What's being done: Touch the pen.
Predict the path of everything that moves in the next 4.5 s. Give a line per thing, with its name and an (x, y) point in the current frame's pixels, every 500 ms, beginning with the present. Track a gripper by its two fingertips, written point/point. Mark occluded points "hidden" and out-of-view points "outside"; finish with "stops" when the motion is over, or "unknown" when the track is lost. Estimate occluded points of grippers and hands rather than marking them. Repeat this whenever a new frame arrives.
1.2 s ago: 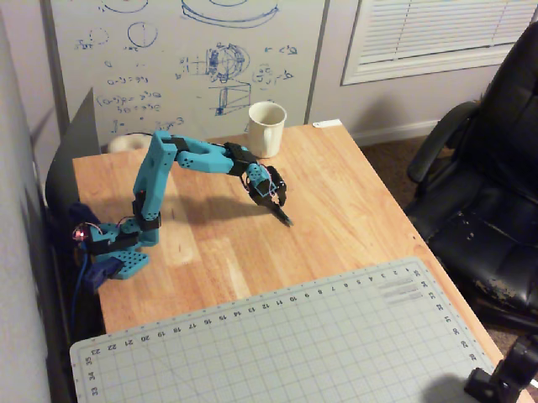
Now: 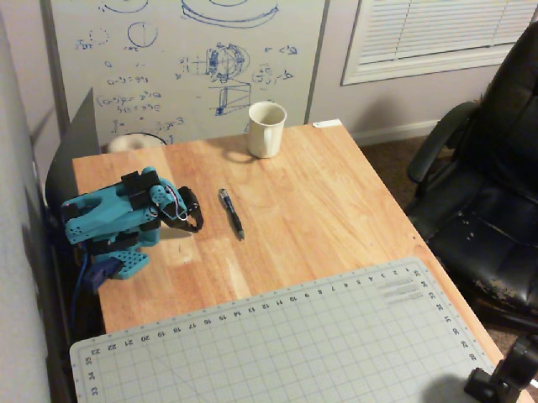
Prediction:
robot gripper: (195, 232)/(199, 229) (195, 232)/(199, 229) (201, 228)/(205, 225) (215, 219)/(220, 215) (230, 209)/(235, 206) (234, 212)/(241, 209) (239, 215)/(247, 213) (232, 217)/(241, 217) stops

